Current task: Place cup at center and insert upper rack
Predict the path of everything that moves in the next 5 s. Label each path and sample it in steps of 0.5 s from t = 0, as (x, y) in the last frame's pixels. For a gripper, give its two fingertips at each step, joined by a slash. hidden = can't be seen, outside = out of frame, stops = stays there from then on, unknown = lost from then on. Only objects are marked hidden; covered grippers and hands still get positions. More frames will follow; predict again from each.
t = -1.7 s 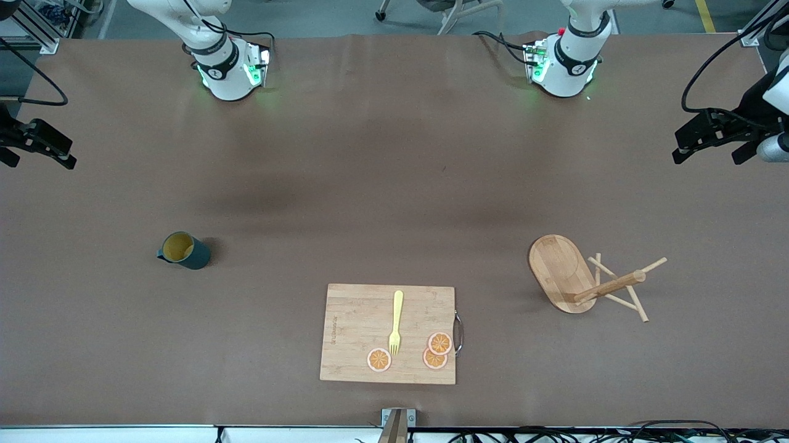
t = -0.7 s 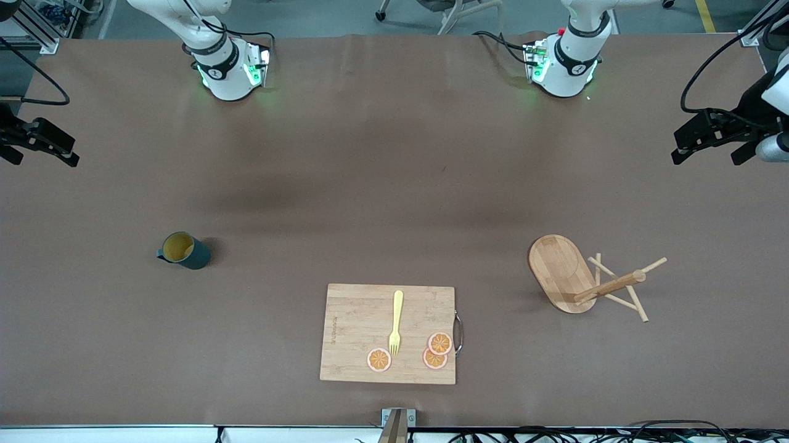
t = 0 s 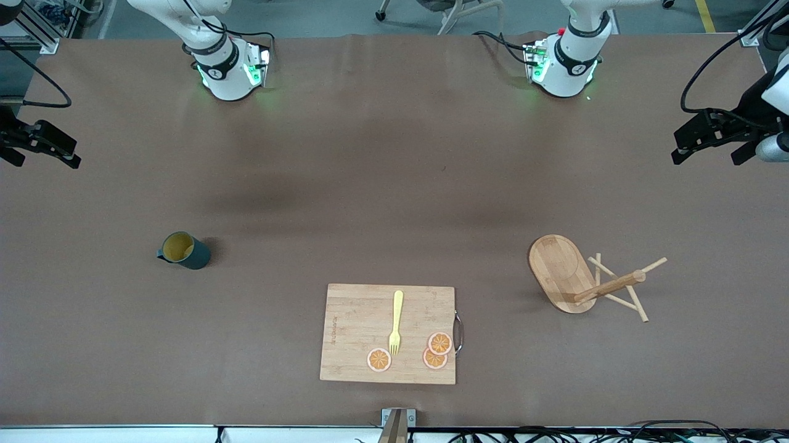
teal mug: (185, 251) (185, 251) (185, 251) (185, 251) (185, 251) (185, 251) (186, 250) (198, 254) (248, 257) (335, 242) (377, 228)
robot's left gripper: (676, 161)/(730, 161) (676, 161)/(730, 161) (676, 160)/(731, 161) (676, 161)/(731, 161) (676, 161)/(731, 161) (676, 161)/(731, 161) (676, 161)/(731, 161) (676, 161)/(731, 161) (676, 161)/(730, 162) (669, 163)/(722, 163) (636, 164)/(687, 168)
robot's right gripper: (24, 162)/(76, 164) (53, 189)/(102, 189) (125, 233)/(165, 230) (156, 247)/(193, 244) (171, 248)/(204, 246) (180, 243)/(206, 241) (191, 242)/(201, 241) (198, 245)/(200, 245) (263, 250)/(264, 249) (340, 231)/(341, 230) (394, 206)/(396, 205)

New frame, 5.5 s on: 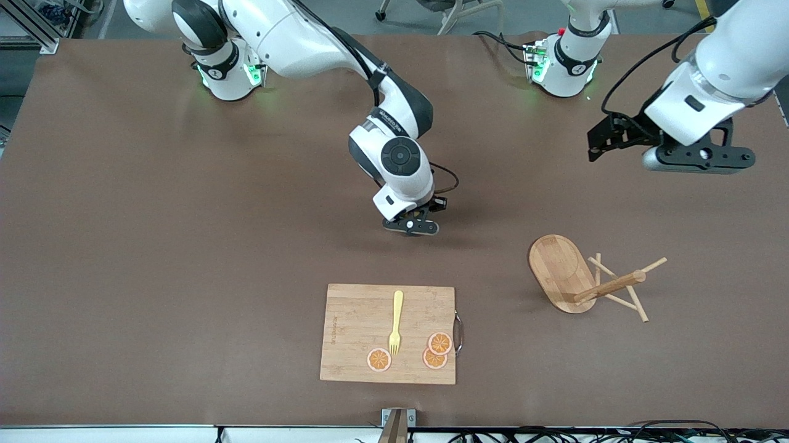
robot's left gripper: (593, 158)/(642, 161) (571, 152)/(619, 155) (556, 148)/(604, 151) (552, 146)/(600, 150) (540, 145)/(588, 147) (484, 141)/(529, 142) (415, 115)/(459, 114) (388, 112)/(428, 111) (377, 131)/(412, 127) (370, 140)/(404, 135) (373, 149)/(404, 142)
robot's right gripper: (422, 209)/(424, 209) (430, 205)/(432, 205) (440, 192)/(442, 192) (429, 192)/(451, 193) (400, 189)/(437, 195) (233, 230)/(273, 246) (80, 242)/(123, 253) (8, 225)/(55, 233) (6, 215)/(57, 217) (16, 194)/(67, 195) (27, 177)/(77, 178)

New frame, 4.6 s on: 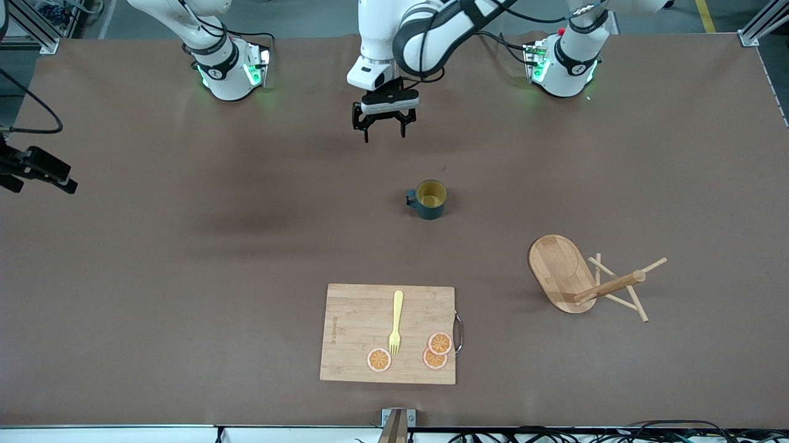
robot's left gripper: (367, 140)/(401, 135) (378, 151)/(409, 142) (387, 161)/(416, 151) (391, 170)/(420, 161) (386, 174)/(416, 168) (387, 176)/(416, 172) (387, 183)/(416, 180) (385, 192)/(413, 189) (384, 197)/(411, 194) (383, 202)/(411, 199) (383, 205)/(410, 202)
robot's right gripper: (23, 187)/(73, 188) (24, 177)/(74, 178) (28, 176)/(80, 177) (29, 177)/(81, 177) (36, 178)/(89, 177) (49, 179)/(102, 176) (50, 180)/(103, 178) (31, 179)/(85, 178) (20, 174)/(74, 174) (26, 174)/(79, 174) (28, 173)/(80, 173)

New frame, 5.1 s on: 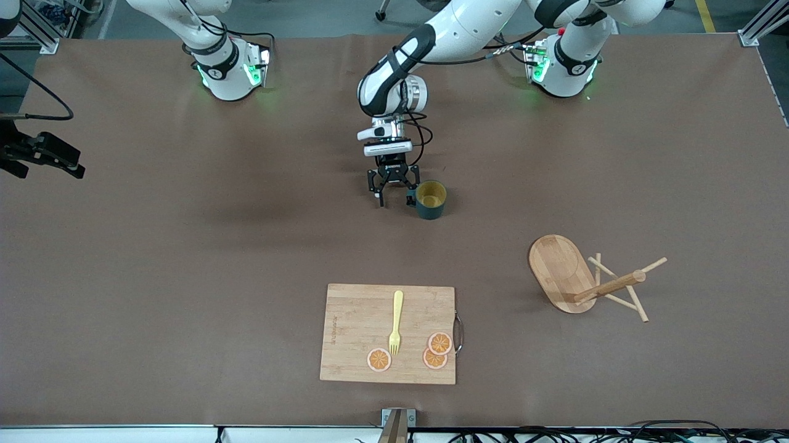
teal mug: (428, 199) (425, 202) (420, 204) (417, 203) (428, 206) (445, 215) (479, 225) (517, 233) (554, 234) (559, 235) (570, 244)
robot's left gripper: (384, 206)/(410, 203) (391, 211)/(407, 209) (398, 214)/(401, 213) (393, 214)/(395, 214) (395, 217)/(397, 216) (417, 232)/(418, 230) (458, 248)/(458, 246) (505, 265)/(505, 262) (541, 264)/(541, 262) (543, 263)/(543, 260) (556, 272)/(556, 270)
robot's right gripper: (28, 173)/(80, 173) (28, 173)/(80, 173) (28, 173)/(80, 173) (28, 173)/(81, 173) (34, 174)/(86, 173) (46, 175)/(98, 173) (43, 177)/(95, 175) stops

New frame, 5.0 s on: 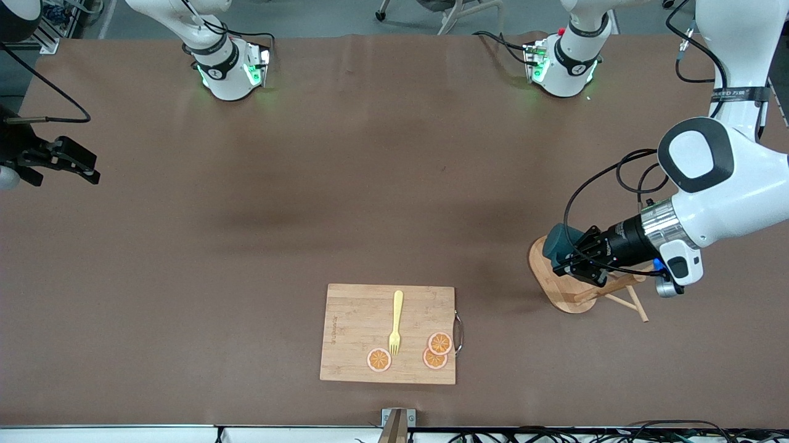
teal mug: (571, 245) (579, 252) (589, 258) (592, 261) (590, 263) stops
robot's left gripper: (556, 273)/(556, 270) (566, 279)/(566, 276) (579, 284)/(578, 282) (582, 287)/(581, 283) (593, 303)/(590, 274) (617, 313)/(615, 278) (644, 304)/(647, 272) (656, 244)/(685, 230) (671, 192)/(715, 190) (674, 174)/(722, 175) (665, 172)/(713, 175)

